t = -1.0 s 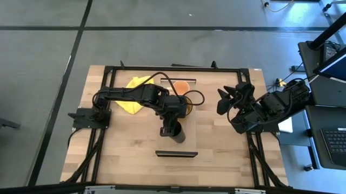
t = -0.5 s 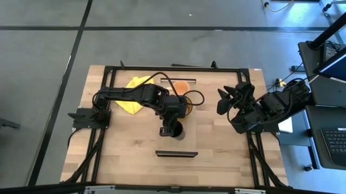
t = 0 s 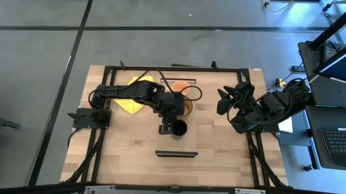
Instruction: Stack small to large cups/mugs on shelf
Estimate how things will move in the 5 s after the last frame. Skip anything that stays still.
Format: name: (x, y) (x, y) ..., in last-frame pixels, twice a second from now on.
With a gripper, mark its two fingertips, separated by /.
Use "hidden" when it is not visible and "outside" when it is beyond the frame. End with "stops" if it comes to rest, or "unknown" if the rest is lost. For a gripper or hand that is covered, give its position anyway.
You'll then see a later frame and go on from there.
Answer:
robot's left gripper: (177, 119)/(176, 121) (177, 117)/(177, 119) (169, 113)/(169, 115) (171, 118)/(171, 119) (174, 121)/(174, 122) (175, 113)/(175, 114) (173, 108)/(173, 109) (155, 105)/(155, 106) (129, 94)/(129, 95) (124, 92)/(124, 93) (130, 98)/(130, 99)
robot's right gripper: (218, 90)/(224, 87) (218, 90)/(224, 87) (218, 90)/(224, 87) (218, 90)/(224, 87) (218, 90)/(224, 87) (218, 90)/(224, 87) (208, 99)/(211, 94) (205, 101)/(206, 94) (206, 82)/(207, 77) (226, 78)/(225, 74) (231, 82)/(230, 80)

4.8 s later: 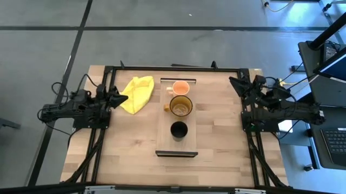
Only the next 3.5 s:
robot's left gripper: (128, 97)/(128, 97) (133, 103)/(133, 103) (131, 104)/(131, 104) stops
robot's right gripper: (230, 80)/(229, 77) (230, 86)/(229, 85) (221, 92)/(221, 91) stops

